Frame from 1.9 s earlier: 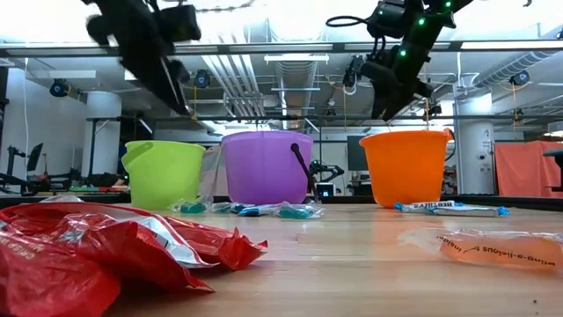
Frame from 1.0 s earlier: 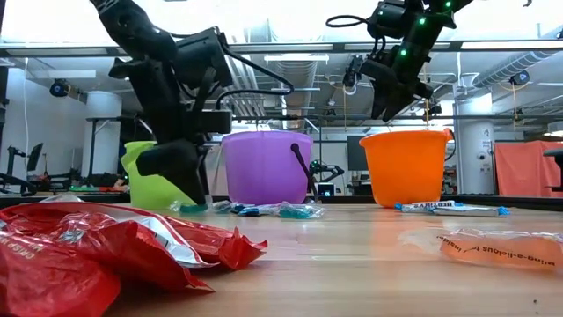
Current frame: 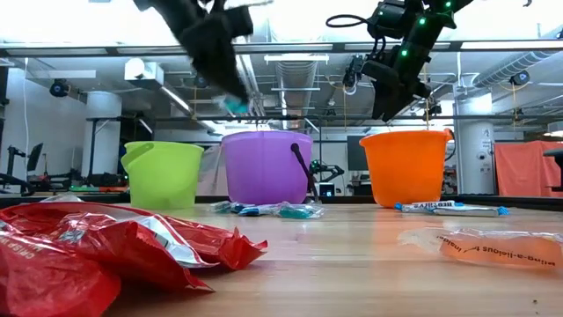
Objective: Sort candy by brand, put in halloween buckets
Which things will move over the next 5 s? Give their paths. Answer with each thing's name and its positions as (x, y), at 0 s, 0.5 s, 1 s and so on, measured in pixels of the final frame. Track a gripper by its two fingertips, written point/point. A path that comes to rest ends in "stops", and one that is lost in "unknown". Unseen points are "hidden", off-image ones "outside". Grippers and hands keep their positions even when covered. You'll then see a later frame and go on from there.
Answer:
teal candy in clear wrapper: (234, 106) (259, 92) hidden hidden hidden hidden hidden hidden hidden hidden hidden
robot's left gripper: (249, 98)/(249, 98) (267, 86)/(268, 85) (254, 93)/(258, 89) (83, 59)/(93, 54) outside/(0, 168) outside/(13, 183) outside outside outside (28, 152)/(29, 152) (1, 180)/(33, 181)

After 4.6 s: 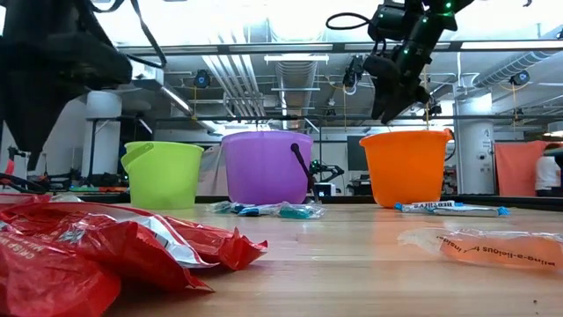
red wrapped candy: (19, 203) (16, 203) (12, 203) (110, 137) (208, 72) (306, 7) (311, 17) (322, 32) (369, 76) hidden hidden
robot's left gripper: (27, 149)/(30, 149) (1, 191)/(35, 191) (2, 228)/(17, 229) (147, 111)/(148, 110) outside outside (315, 1)/outside (313, 16)/(313, 11) (307, 35)/(308, 20) (280, 47)/(283, 30) (187, 70)/(195, 63)
robot's right gripper: (375, 121)/(384, 125) (380, 128)/(389, 133) (381, 129)/(389, 134) (375, 120)/(383, 126) (355, 46)/(359, 58) outside/(327, 9) (304, 17)/(308, 31) (299, 36)/(299, 38) (365, 96)/(367, 97) (393, 113)/(405, 117) (408, 55)/(418, 72)

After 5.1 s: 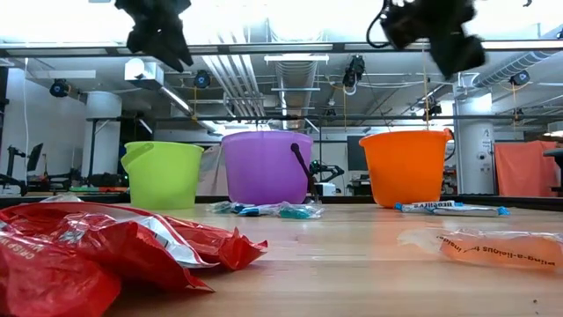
white and blue Hershey's bar: (468, 210) (468, 210) (468, 210) (463, 210) (434, 185) (342, 64) (271, 1) (257, 3) (241, 8) (252, 81) (203, 99)
robot's left gripper: (182, 70)/(190, 65) (186, 61)/(191, 55) (189, 54)/(195, 48) (201, 61)/(207, 56) (205, 59)/(206, 48) (249, 28)/(241, 10) outside outside outside (264, 74)/(264, 74) (238, 112)/(238, 112)
robot's right gripper: (435, 55)/(446, 72) (483, 150)/(486, 160) (493, 207)/(495, 206) (495, 232)/(498, 230) (463, 192)/(466, 196) (330, 38)/(331, 51) outside outside outside/(249, 28) (301, 91)/(312, 101) (329, 98)/(339, 103)

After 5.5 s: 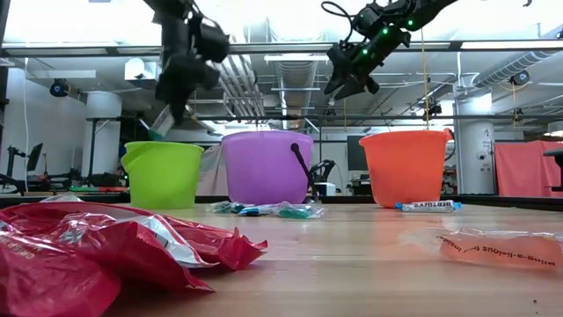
teal candy in clear wrapper: (297, 211) (297, 211) (297, 211) (297, 211) (298, 209) (299, 202) (315, 125) (361, 79) (353, 86) (289, 101) hidden
robot's left gripper: (177, 124)/(177, 124) (179, 144)/(182, 142) (198, 96)/(201, 92) (192, 55)/(193, 45) (193, 54)/(194, 44) (194, 56)/(196, 46) (198, 72)/(200, 64) (201, 88)/(206, 83) (217, 69)/(222, 66) (206, 77)/(212, 73) (150, 81)/(156, 78)
robot's right gripper: (326, 97)/(335, 103) (320, 81)/(329, 89) (323, 60)/(331, 75) (306, 120)/(312, 132) (307, 209)/(315, 215) (304, 224)/(307, 225) (326, 99)/(326, 99) (368, 89)/(368, 90) (376, 91)/(377, 91) (285, 104)/(285, 104) (283, 111)/(286, 119)

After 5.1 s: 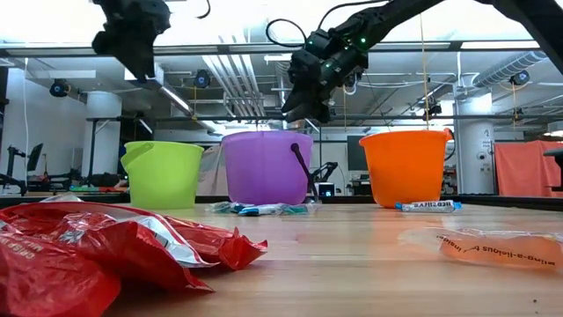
orange-red candy in clear wrapper: (62, 203) (62, 203) (62, 203) (62, 203) (70, 191) (129, 85) (184, 14) (217, 4) (231, 2) (233, 4) (276, 44)
robot's left gripper: (143, 81)/(150, 77) (90, 125)/(101, 122) (62, 163)/(69, 162) (46, 206)/(49, 209) (59, 212)/(59, 212) (145, 83)/(145, 83) outside outside outside outside (235, 16)/outside
robot's right gripper: (284, 112)/(287, 121) (287, 94)/(293, 104) (285, 90)/(291, 101) (283, 90)/(289, 100) (282, 89)/(289, 100) (283, 86)/(289, 98) (239, 5)/(238, 20) outside outside outside (247, 12)/(247, 13)

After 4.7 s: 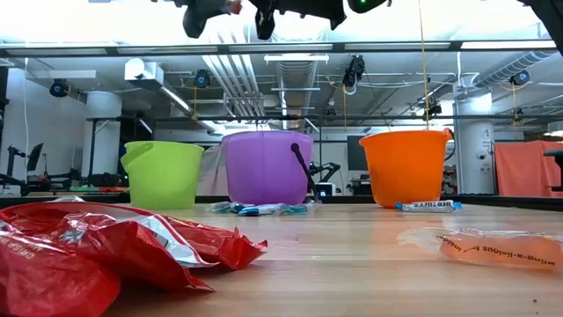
orange-red candy in clear wrapper: (234, 6) (304, 69) (367, 114) (312, 94) (280, 107) (278, 112) hidden hidden hidden hidden hidden
robot's left gripper: (240, 5)/outside (225, 35)/(228, 18) (202, 70)/(211, 63) (202, 73)/(212, 69) (174, 89)/(183, 86) (133, 103)/(137, 95) (82, 148)/(75, 141) (74, 165)/(65, 161) (74, 163)/(69, 164) outside outside
robot's right gripper: outside (273, 60)/(273, 61) (353, 116)/(353, 116) (303, 84)/(303, 84) (265, 100)/(265, 100) (267, 98)/(267, 99) (270, 103)/(271, 109) (269, 97)/(272, 111) (267, 96)/(270, 110) (265, 95)/(268, 109) (258, 89)/(261, 104)

